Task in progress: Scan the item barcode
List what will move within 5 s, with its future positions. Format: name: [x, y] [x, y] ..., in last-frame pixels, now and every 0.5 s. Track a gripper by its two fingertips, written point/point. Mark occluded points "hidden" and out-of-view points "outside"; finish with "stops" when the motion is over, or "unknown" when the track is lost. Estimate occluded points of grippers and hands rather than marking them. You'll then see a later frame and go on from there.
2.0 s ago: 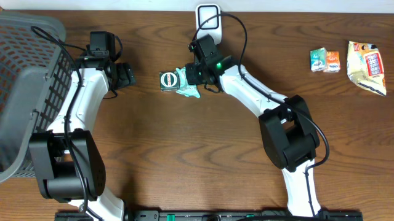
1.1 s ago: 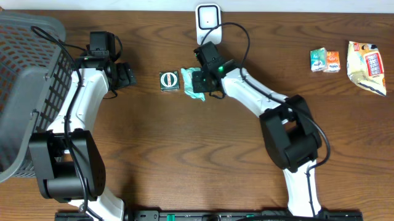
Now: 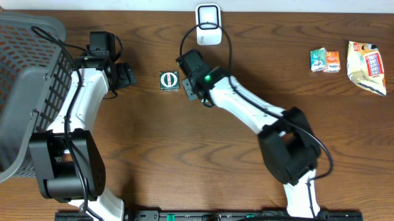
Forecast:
mint green soft packet: [207, 87] hidden hidden [207, 87] [204, 87] [217, 96] [231, 107] stops
right gripper: [191, 99]/[184, 82] [194, 103]/[195, 82] [193, 103]/[195, 83] [195, 105]/[198, 84] [200, 93]/[200, 83] [218, 94]/[217, 90] [234, 101]/[233, 96] [225, 96]/[226, 86] [220, 92]/[222, 78] [224, 94]/[224, 80] [226, 102]/[226, 97]

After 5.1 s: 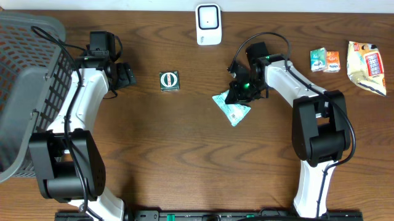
mint green soft packet: [231, 107] [223, 96] [229, 74] [233, 63] [226, 67] [220, 73] [218, 75] [218, 75] [219, 76] hidden hidden
right gripper: [227, 103]/[227, 99] [219, 91]/[219, 88] [227, 69]/[226, 66] [230, 58]/[229, 55] [223, 61]/[223, 58] [217, 67]/[216, 64] [214, 68]/[214, 65] [215, 69]/[214, 65] [219, 73]/[219, 69] [228, 83]/[231, 78] [238, 94]/[243, 87]

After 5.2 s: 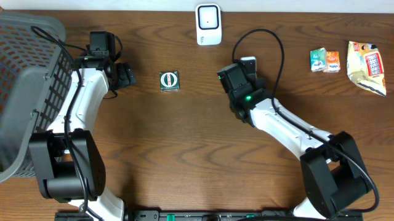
mint green soft packet: hidden [248, 88] [232, 99] [232, 100] [232, 100] [231, 101] [230, 101] [228, 102] [228, 102] [223, 72] [220, 26]
right gripper: [241, 98]/[247, 91] [235, 101]/[245, 86] [214, 115]/[225, 98] [222, 107]/[227, 90] [229, 99]/[229, 82] [234, 96]/[230, 81] [232, 101]/[229, 87] [230, 102]/[226, 90] [229, 102]/[227, 90] [226, 78]/[224, 66] [223, 38]/[223, 26]

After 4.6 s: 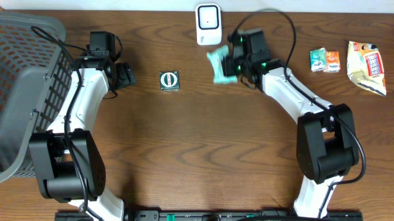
mint green soft packet: [222, 65] [218, 21] [211, 5] [207, 10] [236, 20] [308, 36] [339, 52] hidden [343, 54] stops
right gripper: [225, 72]/[223, 60] [222, 34]/[221, 22] [215, 16]/[215, 6] [207, 22]/[209, 10] [240, 27]/[240, 15] [306, 36]/[306, 22] [325, 53]/[326, 36] [291, 43]/[290, 23] [212, 66]/[204, 52] [171, 87]/[164, 71] [162, 86]/[155, 66]

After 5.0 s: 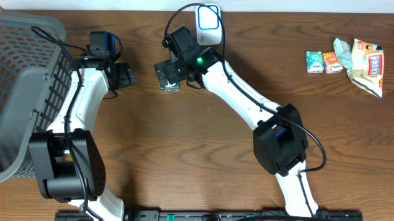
dark green box with round white label: [169, 81] [169, 81] [169, 81] hidden [181, 77] hidden hidden hidden hidden hidden hidden
right gripper: [162, 86]/[155, 66] [161, 87]/[155, 66] [157, 93]/[153, 74] [166, 95]/[161, 78] [180, 90]/[179, 69] [166, 81]/[165, 63] [162, 82]/[162, 65] [172, 91]/[172, 71] [188, 89]/[188, 69] [187, 78]/[189, 61] [181, 79]/[183, 63]

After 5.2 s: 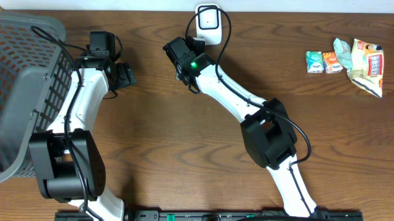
right gripper: [179, 80]/[181, 64] [177, 79]/[180, 63] [182, 86]/[184, 68] [191, 83]/[193, 66] [187, 84]/[189, 67] [184, 85]/[186, 67] [185, 89]/[187, 70] [198, 92]/[201, 73] [215, 85]/[216, 69] [216, 74]/[211, 59] [217, 75]/[211, 56]

